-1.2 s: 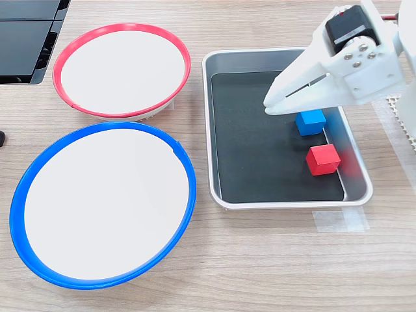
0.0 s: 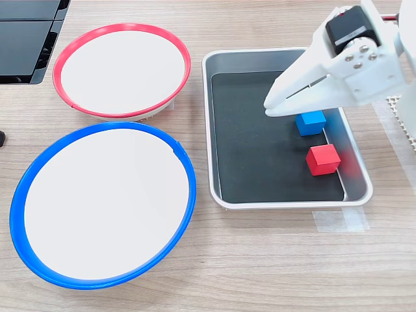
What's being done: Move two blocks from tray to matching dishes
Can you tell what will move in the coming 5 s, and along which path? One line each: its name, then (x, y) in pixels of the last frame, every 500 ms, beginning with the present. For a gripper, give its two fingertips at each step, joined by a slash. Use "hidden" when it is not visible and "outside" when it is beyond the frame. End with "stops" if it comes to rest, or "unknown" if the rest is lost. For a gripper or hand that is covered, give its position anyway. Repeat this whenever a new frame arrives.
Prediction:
blue cube: (311, 121) (311, 121) (311, 121) (248, 124) (144, 130) (116, 152) (108, 179) (99, 206) (98, 212) stops
red cube: (323, 160) (323, 160) (323, 160) (323, 160) (323, 160) (323, 160) (323, 160) (323, 160) (244, 122) (145, 74) (113, 76)
white robot gripper: (265, 106)/(266, 113) (287, 103)/(289, 107) (303, 98)/(311, 118) (244, 104)/(253, 138) (145, 116)/(149, 153) (176, 123)/(181, 159) (239, 129)/(248, 164) (302, 135)/(314, 168) (235, 104)/(257, 122) (135, 65)/(170, 63) outside

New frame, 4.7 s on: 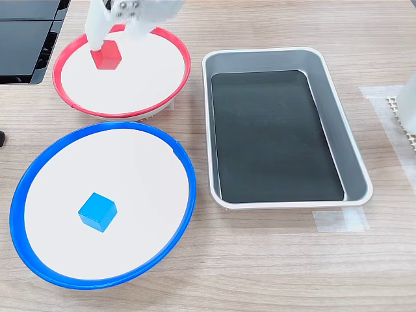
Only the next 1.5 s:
red cube: (106, 55) (117, 90) stops
white robot gripper: (95, 49)/(135, 39) outside (250, 86)/(250, 94) (260, 93)/(261, 101)

